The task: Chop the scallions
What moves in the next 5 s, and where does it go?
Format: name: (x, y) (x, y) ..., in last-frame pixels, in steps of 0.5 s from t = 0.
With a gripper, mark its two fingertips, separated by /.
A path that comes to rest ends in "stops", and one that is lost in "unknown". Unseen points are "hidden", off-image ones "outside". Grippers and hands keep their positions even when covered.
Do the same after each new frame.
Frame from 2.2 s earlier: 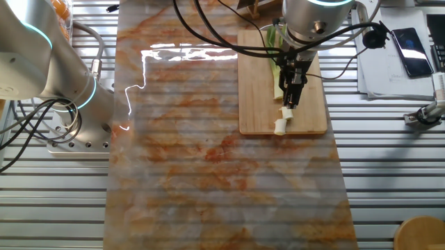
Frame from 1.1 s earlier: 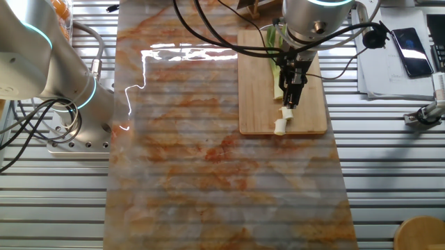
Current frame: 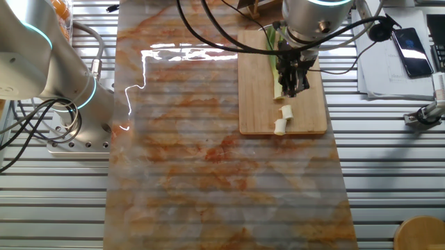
gripper: (282, 81)/(285, 95) (284, 88)/(284, 88) (285, 86)/(285, 86) (289, 81)/(289, 81) (291, 78)/(291, 78) (293, 74)/(293, 74) (293, 70)/(293, 70) (294, 65)/(294, 65) (293, 56)/(293, 56) (287, 47)/(287, 47) (280, 38)/(280, 38)

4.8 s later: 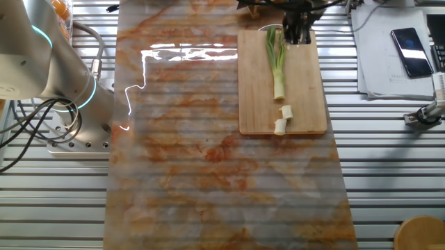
gripper: (284, 42)/(284, 42) (280, 38)/(280, 38) (282, 41)/(282, 41) (283, 42)/(283, 42) (283, 42)/(283, 42) (280, 22)/(280, 22) (278, 2)/(279, 4) outside/(281, 1) outside outside outside

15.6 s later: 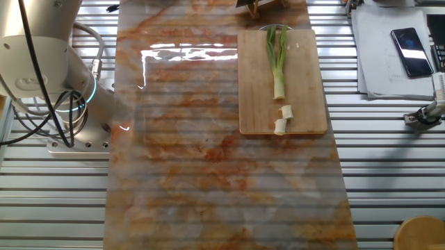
steel cleaver: (251, 1) (251, 1) hidden hidden hidden hidden hidden hidden (245, 0) (270, 18) (301, 41)
gripper: outside outside outside outside outside outside outside outside outside (295, 22)/(295, 23) (300, 53)/(300, 53)

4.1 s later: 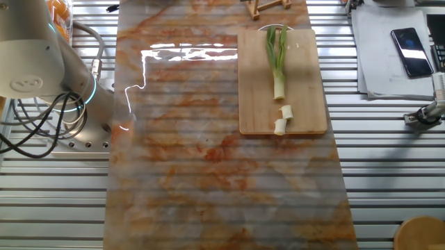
steel cleaver: (245, 0) (276, 23) (301, 41) (302, 51) (300, 58) (298, 61) (297, 64) (294, 66) (292, 67) (290, 68) (287, 70)
gripper: outside (295, 22)/(295, 23) (300, 53)/(300, 53) (300, 62)/(300, 63) (295, 66)/(295, 67) (290, 70)/(291, 70) (295, 71)/(295, 72) (290, 73)/(290, 74) (289, 74)/(289, 75) (287, 76)/(288, 76) (285, 77)/(285, 77)

